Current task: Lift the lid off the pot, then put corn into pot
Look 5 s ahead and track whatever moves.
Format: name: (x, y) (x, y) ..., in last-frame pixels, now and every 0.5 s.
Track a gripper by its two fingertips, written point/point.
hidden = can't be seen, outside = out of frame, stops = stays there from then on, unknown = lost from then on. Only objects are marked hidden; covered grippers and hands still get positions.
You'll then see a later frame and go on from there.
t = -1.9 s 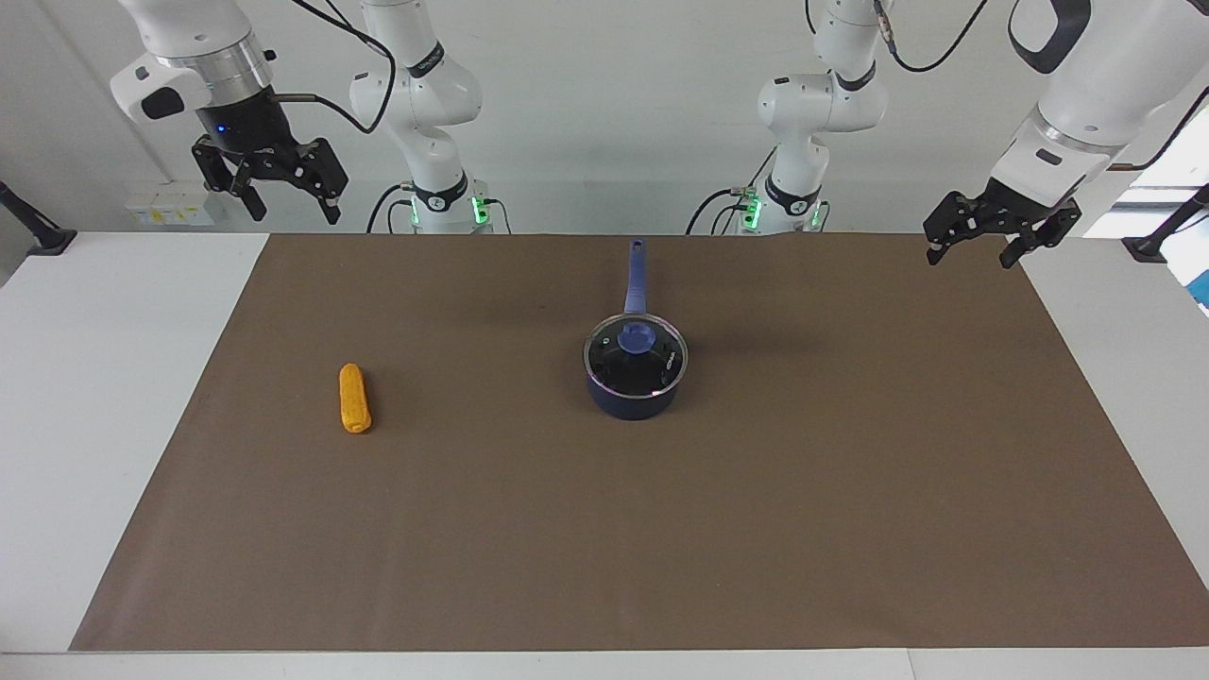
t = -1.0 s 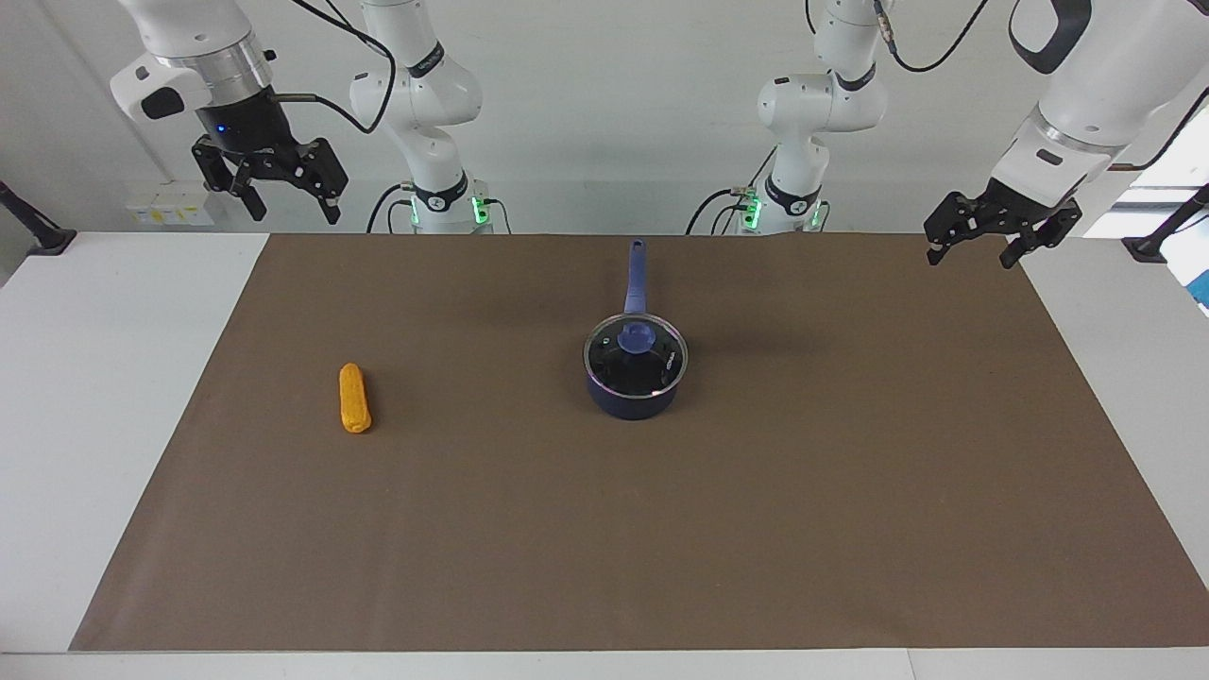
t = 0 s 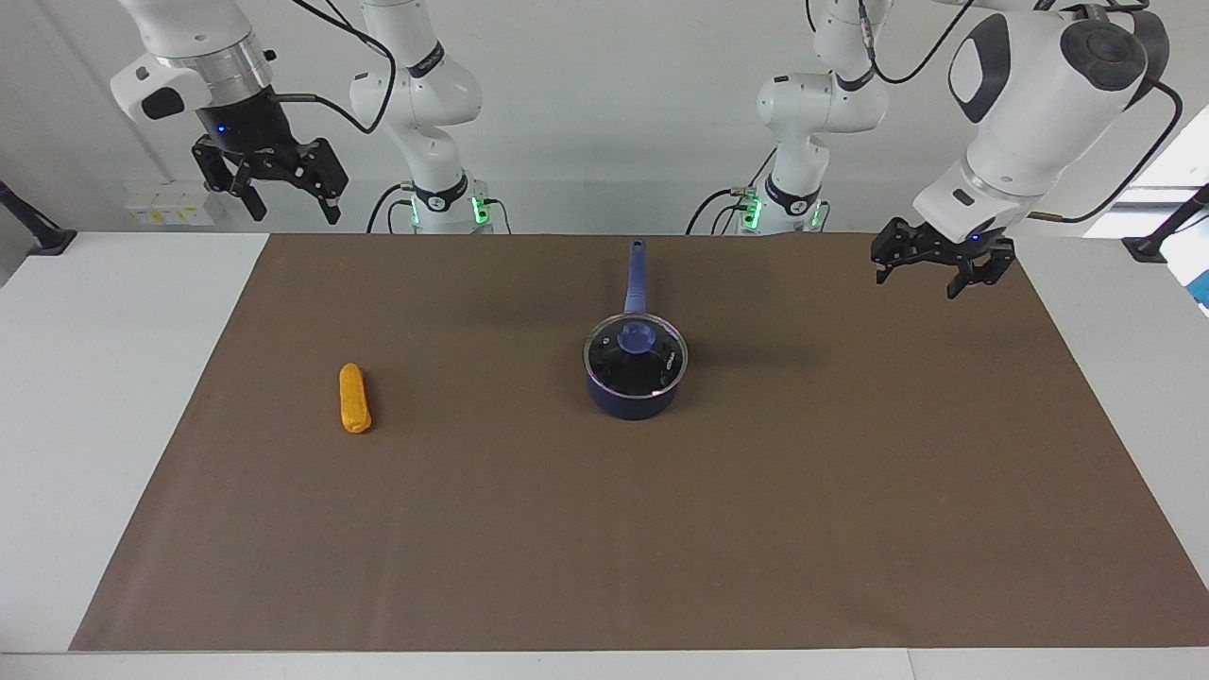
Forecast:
yellow corn cob: (353, 399) (353, 399) (353, 399) (353, 399) (353, 399) (353, 399) (353, 399) (348, 401) (328, 385) (341, 348) (453, 332)
glass lid with blue knob: (635, 353) (635, 353) (635, 353) (635, 353) (635, 353) (635, 353) (635, 353) (635, 353) (636, 352) (655, 350) (731, 354)
robot's left gripper: (880, 279)/(946, 292) (829, 288)/(893, 302) (754, 311)/(815, 323) (671, 335)/(729, 341) (600, 340)/(653, 341) (603, 347)/(655, 347) (606, 345)/(659, 345) (609, 346)/(660, 346) (616, 348)/(651, 347) (632, 340)/(669, 339) (703, 344)/(743, 346)
robot's right gripper: (263, 216)/(332, 219) (274, 217)/(343, 220) (298, 298)/(364, 295) (302, 400)/(364, 386) (325, 437)/(379, 419) (334, 429)/(386, 410) (329, 422)/(380, 402) (340, 419)/(362, 410) (318, 401)/(344, 393) (314, 354)/(343, 349) (423, 330)/(451, 327)

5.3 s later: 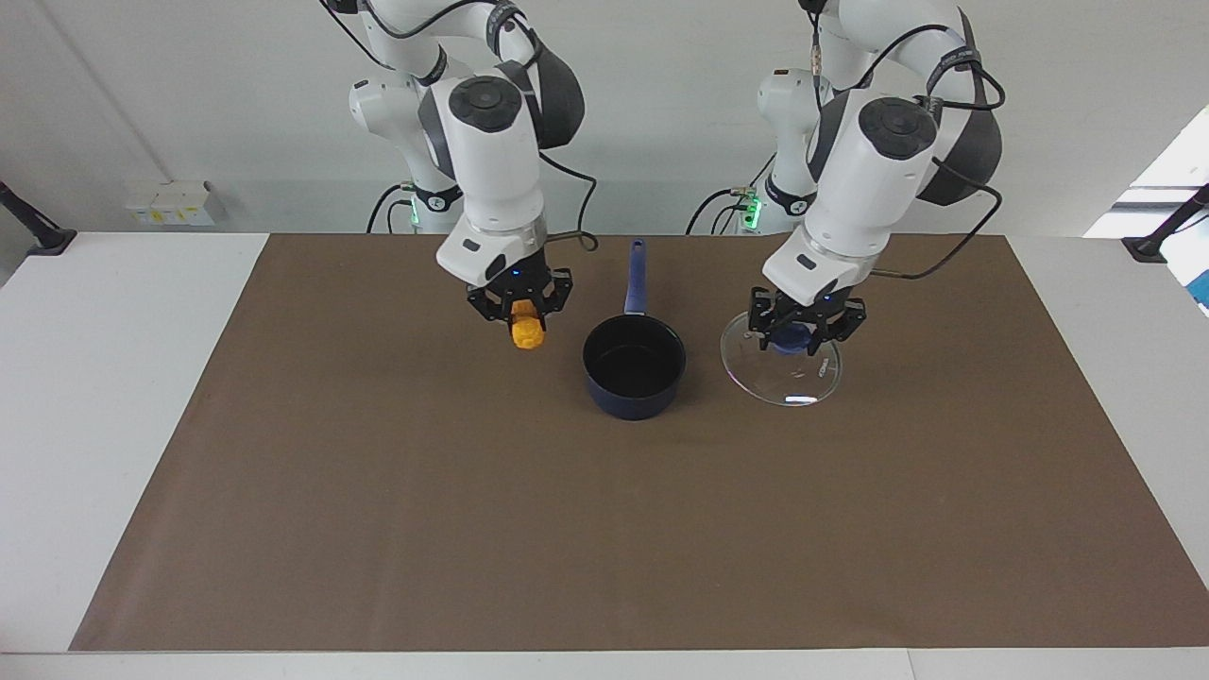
yellow corn cob: (527, 321) (618, 346) (639, 367) stops
glass lid with blue knob: (780, 357) (875, 365) (917, 354) (917, 346) (915, 347) (912, 352) stops
robot's left gripper: (765, 346)/(807, 351) (861, 352)/(905, 361) (916, 339)/(957, 350) (907, 335)/(945, 345) (907, 339)/(941, 348) (898, 348)/(944, 358) (916, 362)/(970, 373) (900, 362)/(957, 367) (923, 331)/(984, 332) (938, 298)/(1002, 298) (936, 274)/(1001, 275)
robot's right gripper: (512, 331)/(539, 328) (602, 354)/(626, 349) (629, 378)/(651, 372) (626, 381)/(647, 375) (628, 380)/(650, 374) (621, 381)/(656, 371) (604, 376)/(657, 362) (479, 351)/(544, 347) (371, 294)/(440, 300) (315, 206)/(383, 215) (273, 200)/(343, 204)

